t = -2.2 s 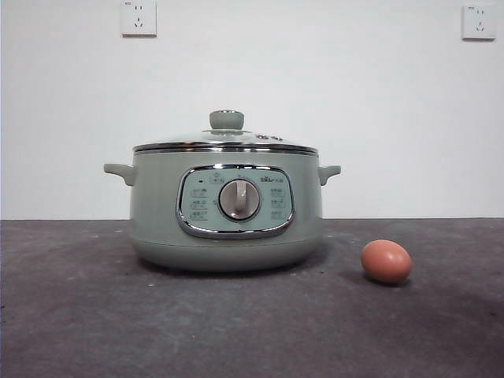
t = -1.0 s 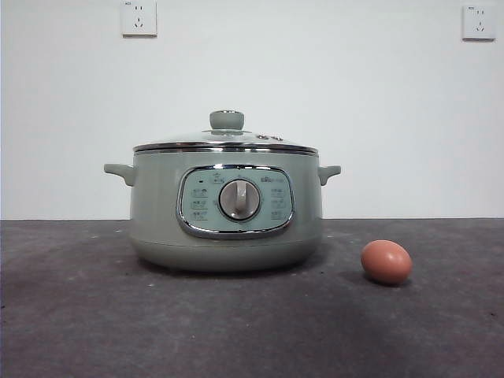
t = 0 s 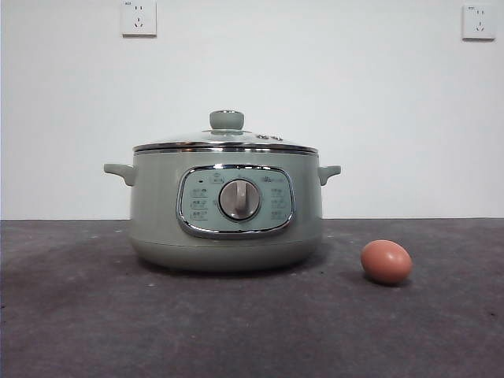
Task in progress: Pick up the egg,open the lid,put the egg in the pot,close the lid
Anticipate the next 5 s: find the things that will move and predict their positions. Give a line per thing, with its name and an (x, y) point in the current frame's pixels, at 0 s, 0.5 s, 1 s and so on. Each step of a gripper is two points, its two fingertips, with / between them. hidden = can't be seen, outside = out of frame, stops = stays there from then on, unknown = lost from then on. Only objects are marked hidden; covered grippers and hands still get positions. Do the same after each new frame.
glass pot lid with knob: (225, 139) (225, 139) (225, 139) (225, 139) (225, 139) (224, 136) (197, 64) hidden hidden hidden hidden
left gripper: outside outside (179, 54)/(224, 29) (205, 120)/(249, 107) (211, 127)/(248, 120) (212, 120)/(241, 116) outside outside outside outside outside
right gripper: outside outside outside outside outside outside (462, 44)/(502, 71) (391, 155)/(455, 176) (357, 247)/(432, 257) (355, 267)/(421, 275) (356, 271)/(407, 272)

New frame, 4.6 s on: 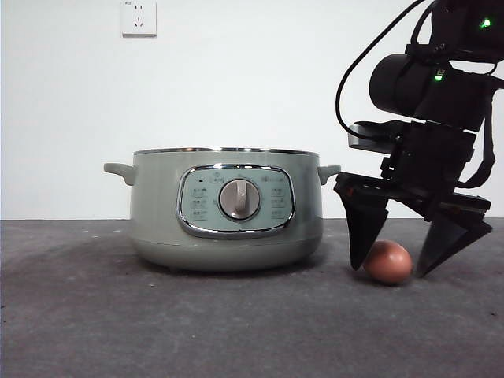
glass pot lid with knob: hidden hidden hidden hidden hidden hidden hidden (102, 3) (145, 48) (203, 105) (219, 126)
brown egg: (386, 261) (383, 261) (381, 171) (292, 161) (225, 153) hidden hidden hidden hidden hidden hidden
left gripper: outside outside outside outside outside outside outside outside outside (189, 84)/(218, 77) (207, 105)/(235, 102)
right gripper: (355, 269)/(419, 276) (357, 269)/(404, 269) (355, 175)/(402, 178) (272, 164)/(308, 166) (210, 169)/(238, 170) (210, 210)/(244, 212) (213, 140)/(256, 147) outside outside outside outside

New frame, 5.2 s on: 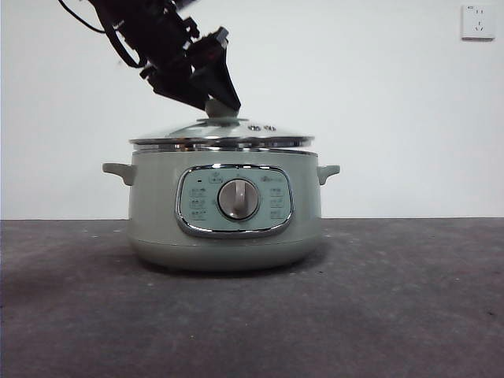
left gripper: (209, 111)/(238, 109) (213, 124)/(242, 121) (210, 120)/(244, 114) outside outside outside outside outside outside outside outside

